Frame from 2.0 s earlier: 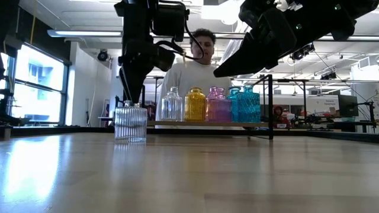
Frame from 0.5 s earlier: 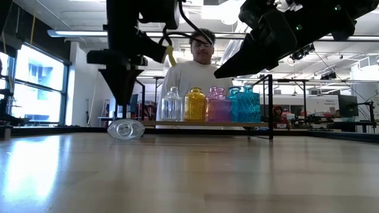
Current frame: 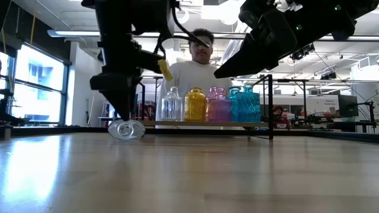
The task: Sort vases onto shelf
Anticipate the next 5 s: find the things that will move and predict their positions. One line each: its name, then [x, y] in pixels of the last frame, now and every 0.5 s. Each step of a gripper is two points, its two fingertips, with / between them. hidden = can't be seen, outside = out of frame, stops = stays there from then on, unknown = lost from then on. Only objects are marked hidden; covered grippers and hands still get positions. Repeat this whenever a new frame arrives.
clear ribbed oval glass vase: [127, 130] [133, 129] [139, 129] [136, 129] [132, 130] [132, 130] [135, 130] [144, 130] [143, 130] [143, 129] [141, 122]
robot's left gripper: [131, 111]/[126, 119] [130, 119]/[125, 129] [131, 120]/[129, 125] [125, 120]/[125, 120] [127, 100]/[127, 100] [100, 121]/[100, 121] [113, 128]/[113, 128] [130, 128]/[130, 128] [127, 112]/[127, 112] [127, 123]/[127, 123] [129, 132]/[129, 132]
robot's right gripper: [216, 75]/[216, 75] [216, 74]/[216, 75] [216, 74]/[216, 75] [215, 75]/[215, 75] [206, 63]/[207, 63] [175, 94]/[177, 95] [146, 110]/[152, 109] [159, 118]/[166, 112] [151, 131]/[155, 118] [148, 127]/[152, 114] [147, 127]/[151, 117]

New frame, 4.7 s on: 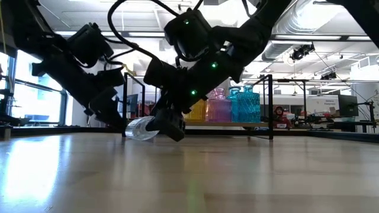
clear ribbed oval glass vase: [143, 128] [139, 118] [135, 112] [132, 119] [129, 121] [127, 121] [128, 121] [130, 122] [131, 122] stops
robot's left gripper: [127, 129]/[127, 129] [129, 132]/[129, 132] [127, 130]/[127, 130] [121, 134]/[121, 134] [114, 135]/[114, 135] [114, 136]/[114, 136] [111, 137]/[111, 137] [118, 133]/[118, 133] [112, 140]/[112, 139] [110, 141]/[110, 141] [113, 128]/[113, 128]
robot's right gripper: [147, 127]/[151, 116] [145, 122]/[148, 114] [136, 97]/[136, 97] [139, 105]/[139, 105] [133, 113]/[133, 113] [133, 112]/[133, 112] [138, 107]/[138, 107] [137, 101]/[137, 101] [133, 99]/[133, 99] [134, 98]/[135, 99] [133, 87]/[148, 89]

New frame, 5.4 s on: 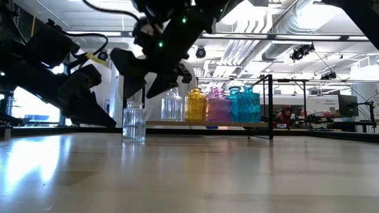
clear ribbed oval glass vase: [134, 123] [132, 123] [130, 123] [131, 123] [132, 123] [134, 123] [140, 109] [148, 92] [165, 98] [168, 103] [168, 104]
robot's right gripper: [127, 94]/[145, 95] [125, 108]/[140, 108] [128, 108]/[136, 108] [130, 108]/[140, 108] [125, 101]/[139, 104] [126, 106]/[136, 107] [128, 105]/[133, 105] [145, 75]/[147, 76] [161, 84]/[161, 84] [165, 89]/[165, 89] [165, 90]/[164, 90]

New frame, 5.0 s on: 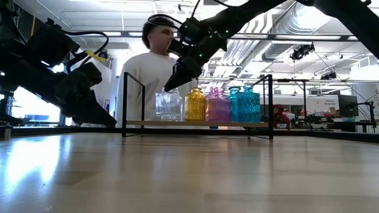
robot's left gripper: [115, 124]/[115, 124] [115, 124]/[115, 124] [115, 124]/[115, 124] [115, 124]/[115, 124] [116, 122]/[116, 122] [121, 105]/[121, 105] [124, 90]/[124, 90] [126, 74]/[126, 74] [126, 68]/[126, 68] [123, 70]/[123, 70] [115, 67]/[115, 67]
robot's right gripper: [165, 90]/[164, 89] [164, 94]/[164, 94] [166, 96]/[166, 95] [166, 91]/[166, 91] [172, 75]/[172, 75] [153, 63]/[153, 63] [164, 49]/[164, 49] [220, 51]/[220, 51] [257, 54]/[257, 54] [277, 60]/[277, 60] [283, 62]/[283, 62]

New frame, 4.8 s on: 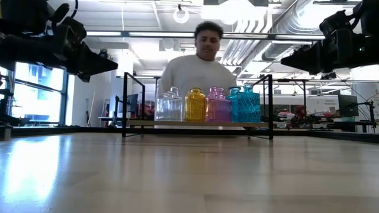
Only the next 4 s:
robot's left gripper: [118, 66]/[118, 66] [108, 66]/[108, 66] [103, 57]/[103, 57] [104, 60]/[104, 60] stops
robot's right gripper: [281, 61]/[281, 61] [287, 63]/[287, 63] [288, 61]/[288, 61] [286, 70]/[286, 70] stops

